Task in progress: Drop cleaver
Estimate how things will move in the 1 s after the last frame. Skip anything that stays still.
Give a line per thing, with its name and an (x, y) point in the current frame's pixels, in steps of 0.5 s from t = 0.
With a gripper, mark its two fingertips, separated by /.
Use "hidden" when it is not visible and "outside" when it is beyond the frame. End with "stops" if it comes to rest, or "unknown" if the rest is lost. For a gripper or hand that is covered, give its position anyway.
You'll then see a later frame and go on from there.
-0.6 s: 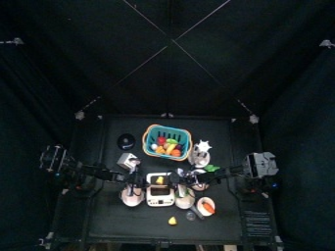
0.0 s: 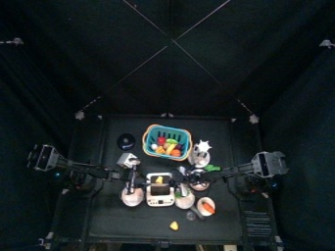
toy cleaver: (162, 185) (164, 179) (164, 170)
robot's left gripper: (149, 177)/(147, 188) (145, 167)/(144, 179) (143, 165)/(142, 177)
robot's right gripper: (168, 188)/(168, 187) (175, 184)/(175, 183) (173, 169)/(173, 168)

